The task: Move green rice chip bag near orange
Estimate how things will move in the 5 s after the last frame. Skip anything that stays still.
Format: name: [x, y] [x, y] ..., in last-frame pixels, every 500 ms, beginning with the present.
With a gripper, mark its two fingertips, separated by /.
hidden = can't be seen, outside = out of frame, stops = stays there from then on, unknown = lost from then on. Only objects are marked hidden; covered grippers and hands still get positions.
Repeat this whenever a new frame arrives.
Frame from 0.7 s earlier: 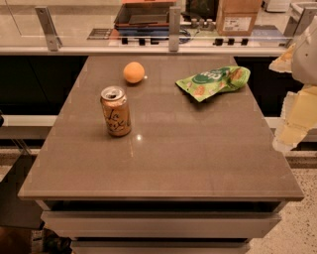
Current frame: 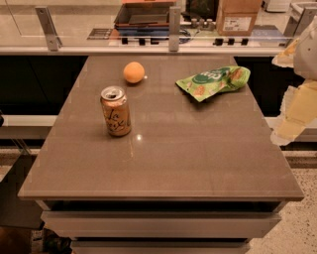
robot gripper: [276, 140]/[274, 62] [269, 126]/[276, 58] [261, 112]/[277, 54] [255, 103]/[277, 52] [250, 102]/[274, 52] [243, 99]/[272, 51] [238, 94]/[271, 48] [236, 92]/[271, 49] [233, 92]/[268, 57] [229, 93]/[262, 63] [222, 90]/[249, 65]

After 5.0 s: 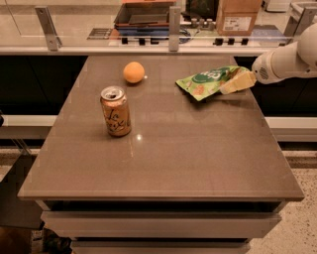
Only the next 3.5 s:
green rice chip bag: [213, 82] [210, 80] [205, 77] [200, 78] [193, 76] [184, 73] [173, 72] [165, 71]
orange: [134, 72] [134, 72] [134, 72] [134, 72] [134, 72] [132, 72] [128, 72] [126, 72]
robot gripper: [222, 90]/[249, 65] [215, 88]/[235, 67] [213, 86]/[223, 72] [212, 86]/[220, 73] [208, 83]/[214, 71] [200, 79]/[206, 68] [189, 78]/[195, 67] [182, 77]/[188, 66]

